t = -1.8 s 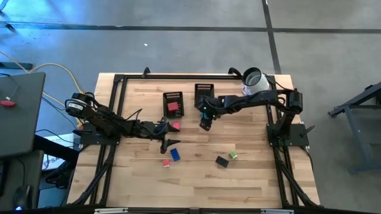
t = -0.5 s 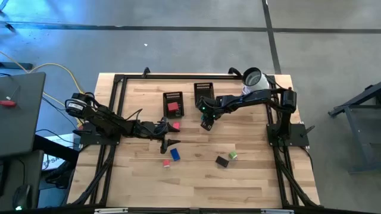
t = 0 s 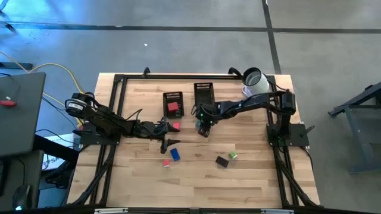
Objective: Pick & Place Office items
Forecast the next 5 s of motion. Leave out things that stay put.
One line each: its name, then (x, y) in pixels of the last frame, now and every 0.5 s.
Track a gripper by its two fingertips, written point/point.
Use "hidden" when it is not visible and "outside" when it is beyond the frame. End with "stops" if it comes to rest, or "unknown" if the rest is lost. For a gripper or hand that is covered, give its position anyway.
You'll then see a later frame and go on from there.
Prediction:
teal block: (199, 124) (195, 129) (190, 128) (190, 126) (189, 125) (186, 124) (185, 124) (168, 135) (138, 154) (130, 157) (130, 157)
robot's left gripper: (180, 132)/(180, 141) (179, 128)/(181, 138) (180, 124)/(181, 133) (182, 125)/(183, 134) (182, 122)/(184, 130) (184, 122)/(185, 129) (184, 121)/(186, 127) (184, 123)/(185, 125) (185, 125)/(185, 126) (183, 129)/(184, 130) (182, 140)/(182, 142)
robot's right gripper: (201, 129)/(203, 125) (196, 132)/(197, 128) (191, 131)/(192, 127) (190, 129)/(191, 125) (189, 127)/(190, 123) (187, 128)/(188, 123) (186, 129)/(187, 124) (186, 129)/(186, 125) (186, 128)/(186, 128) (186, 133)/(186, 132) (188, 148)/(188, 145)

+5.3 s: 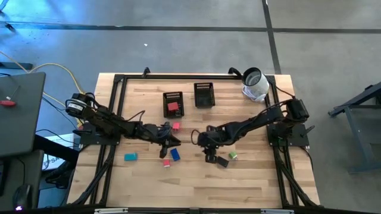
robot's right gripper: (203, 152)/(204, 147) (216, 157)/(217, 151) (219, 162)/(220, 157) (222, 162)/(223, 157) (222, 163)/(223, 158) (222, 164)/(223, 156) (222, 167)/(223, 159) (221, 164)/(222, 159) (219, 163)/(220, 158) (214, 160)/(215, 155) (210, 156)/(211, 151)

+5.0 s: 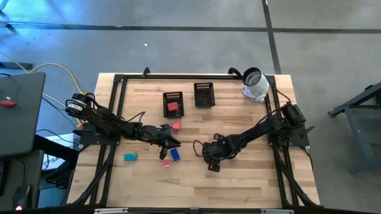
black block: hidden hidden (199, 141) (196, 137) (193, 137) (190, 136) stops
robot's left gripper: (181, 144)/(181, 146) (181, 144)/(181, 146) (184, 141)/(184, 142) (185, 137)/(185, 137) (185, 136)/(186, 138) (185, 135)/(186, 138) (186, 134)/(187, 136) (190, 136)/(192, 138) stops
robot's right gripper: (210, 156)/(211, 151) (205, 152)/(206, 147) (200, 145)/(201, 139) (198, 141)/(198, 136) (195, 141)/(195, 135) (192, 139)/(193, 133) stops

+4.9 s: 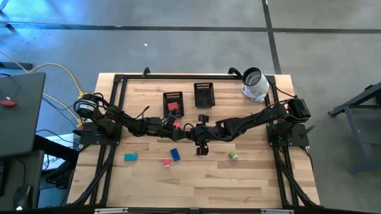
black block: (189, 136) (189, 136) (188, 134) (190, 130) (194, 123) (199, 117) (202, 107) (201, 94) (201, 95) stops
robot's left gripper: (192, 135)/(192, 135) (192, 135)/(192, 135) (192, 134)/(192, 134) (192, 131)/(192, 131) (190, 122)/(190, 122) (198, 118)/(198, 119) (200, 103)/(200, 105) (197, 92)/(198, 93) (200, 92)/(200, 93) (199, 94)/(200, 96) (201, 97)/(202, 98)
robot's right gripper: (191, 138)/(192, 132) (191, 139)/(191, 132) (190, 137)/(191, 131) (192, 137)/(194, 129) (201, 137)/(204, 125) (201, 138)/(204, 127) (214, 137)/(219, 126) (212, 148)/(215, 137) stops

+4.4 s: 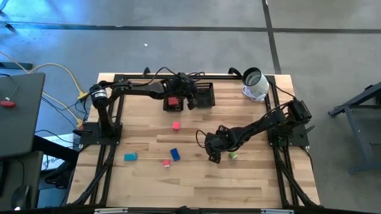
robot's left gripper: (199, 92)/(200, 94) (200, 96)/(201, 98) (201, 95)/(203, 101) (201, 95)/(203, 103) (191, 100)/(194, 108) (180, 114)/(183, 122) (175, 121)/(178, 129) (167, 126)/(170, 135) (166, 140)/(167, 150) (173, 147)/(173, 157) (172, 144)/(173, 154)
robot's right gripper: (211, 151)/(215, 140) (210, 151)/(214, 140) (210, 151)/(214, 140) (210, 150)/(214, 139) (212, 147)/(216, 136) (208, 148)/(212, 137) (202, 147)/(205, 135) (203, 149)/(206, 137) (201, 155)/(202, 143) stops

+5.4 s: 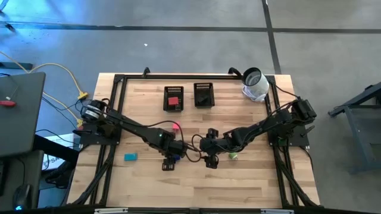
robot's left gripper: (174, 151)/(174, 160) (174, 151)/(174, 160) (174, 148)/(175, 160) (174, 151)/(177, 163) (170, 149)/(173, 160) (170, 148)/(174, 160) (169, 147)/(172, 159) (168, 145)/(172, 156) (167, 143)/(171, 154) (167, 146)/(172, 157) (166, 148)/(170, 159)

